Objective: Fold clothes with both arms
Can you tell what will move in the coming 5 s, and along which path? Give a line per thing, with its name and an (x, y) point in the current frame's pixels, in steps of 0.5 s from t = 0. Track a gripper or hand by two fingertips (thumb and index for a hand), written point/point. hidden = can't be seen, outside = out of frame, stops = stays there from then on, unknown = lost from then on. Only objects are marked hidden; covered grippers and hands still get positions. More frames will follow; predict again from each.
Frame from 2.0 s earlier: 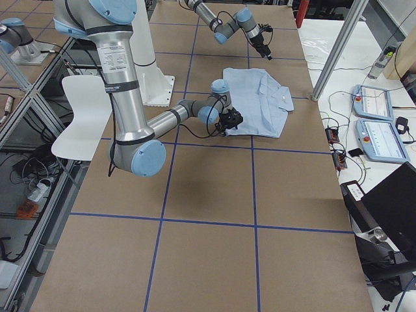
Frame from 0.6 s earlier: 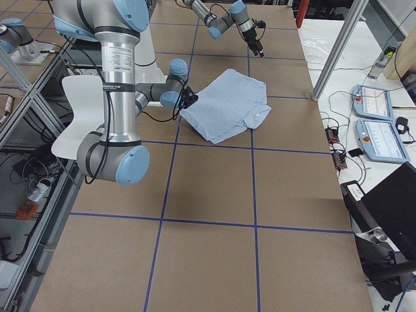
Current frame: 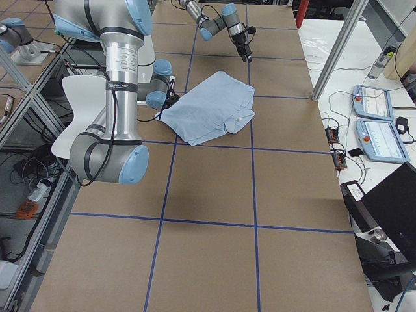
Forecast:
robot's left gripper: (246, 62)/(251, 63) (234, 61)/(239, 60) (220, 60)/(225, 59) (216, 65)/(221, 67) (211, 70)/(216, 75) (212, 73)/(217, 78) (213, 75)/(217, 78) (214, 75)/(218, 78) stops
robot's right gripper: (160, 106)/(157, 108) (177, 102)/(166, 111) (221, 101)/(209, 111) (239, 102)/(227, 113) (241, 106)/(229, 117) stops

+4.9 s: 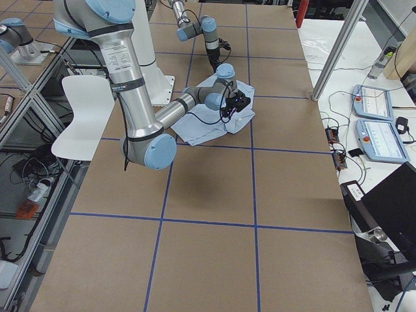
light blue shirt: (211, 109) (211, 108) (214, 106) (226, 97) (237, 89) (240, 87) stops
robot's left gripper: (216, 73)/(219, 76) (217, 74)/(219, 75) (226, 70)/(226, 70) (245, 63)/(245, 63) (274, 63)/(274, 63) (279, 64)/(279, 64) (274, 59)/(278, 61) (265, 58)/(268, 60) stops
robot's right gripper: (242, 108)/(230, 118) (242, 108)/(230, 118) (242, 108)/(230, 118) (242, 108)/(231, 118) (243, 107)/(231, 117) (243, 104)/(231, 114) (234, 91)/(223, 101) (212, 83)/(200, 91) (201, 87)/(188, 93) stops

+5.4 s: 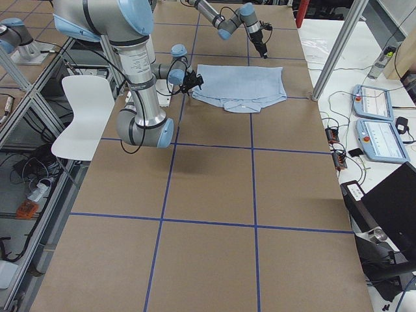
robot's left gripper: (263, 57)/(266, 59) (263, 57)/(266, 59) (263, 57)/(266, 59) (263, 57)/(266, 58) (263, 56)/(266, 58) (259, 55)/(263, 55) (239, 61)/(243, 61) (208, 64)/(212, 64) (196, 68)/(200, 69) (189, 71)/(194, 72) (185, 72)/(190, 74)
robot's right gripper: (200, 90)/(190, 96) (200, 90)/(189, 96) (200, 90)/(190, 96) (198, 92)/(192, 95) (196, 93)/(196, 93) (196, 92)/(196, 92) (196, 94)/(196, 94) (195, 95)/(195, 95) (195, 97)/(195, 97) (192, 99)/(192, 100) (191, 100)/(191, 100)

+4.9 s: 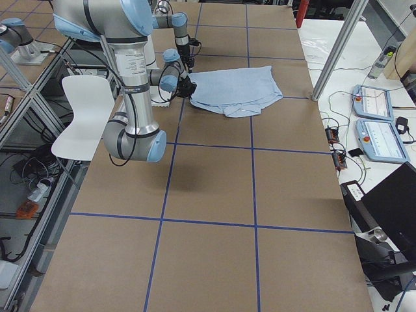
light blue shirt: (235, 90) (235, 90) (235, 90) (235, 90) (235, 90) (235, 90) (236, 89) (237, 88) (243, 88) (246, 88) (248, 88)
robot's left gripper: (185, 72)/(191, 74) (184, 73)/(189, 75) (185, 74)/(190, 75) (186, 74)/(190, 75) (187, 74)/(190, 75) (188, 74)/(188, 74) (187, 66)/(187, 66) (192, 56)/(192, 56) (210, 55)/(210, 55) (230, 57)/(230, 57) (249, 57)/(249, 57)
robot's right gripper: (191, 100)/(191, 100) (191, 100)/(191, 100) (191, 100)/(191, 100) (191, 100)/(191, 100) (191, 100)/(191, 100) (191, 100)/(191, 100) (192, 95)/(192, 95) (202, 84)/(202, 85) (228, 80)/(227, 80) (249, 82)/(249, 82) (267, 80)/(267, 80)

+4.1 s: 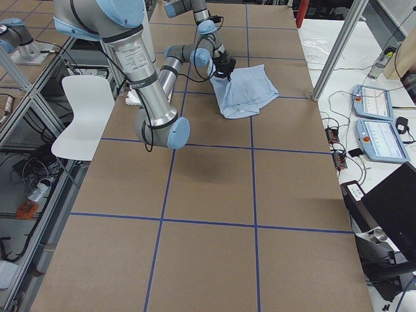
light blue shirt: (244, 88) (246, 88) (249, 88) (251, 88) stops
robot's left gripper: (213, 55)/(213, 55) (232, 57)/(233, 57) (250, 56)/(250, 56) (259, 58)/(259, 58) (261, 60)/(261, 60) (263, 61)/(263, 61) (263, 62)/(265, 62) (265, 59)/(268, 59) (263, 56)/(267, 55) (256, 46)/(258, 47) (260, 21)/(261, 22)
robot's right gripper: (231, 81)/(230, 81) (251, 82)/(251, 82) (268, 80)/(268, 80) (273, 81)/(273, 81) (274, 84)/(274, 84) (274, 85)/(274, 85) (275, 86)/(275, 86) (277, 86)/(276, 87) (287, 81)/(279, 89) (287, 92)/(279, 105) (275, 119)/(270, 133)

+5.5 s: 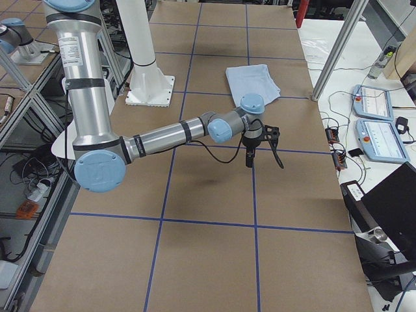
green-handled tool: hidden hidden hidden hidden hidden hidden hidden hidden hidden (13, 286) (31, 258)
human hand: outside outside outside outside outside outside outside outside outside (23, 276)/(18, 286) (41, 249)/(36, 259)
robot's left gripper: outside/(254, 4) outside/(247, 3) outside/(239, 1) outside/(235, 3) outside/(237, 1) outside stops
robot's right gripper: (252, 150)/(250, 167) (238, 169)/(238, 189) (230, 182)/(230, 203) (222, 189)/(223, 211) (223, 186)/(224, 208) (224, 188)/(225, 210) (225, 187)/(226, 209) (229, 182)/(231, 203) stops

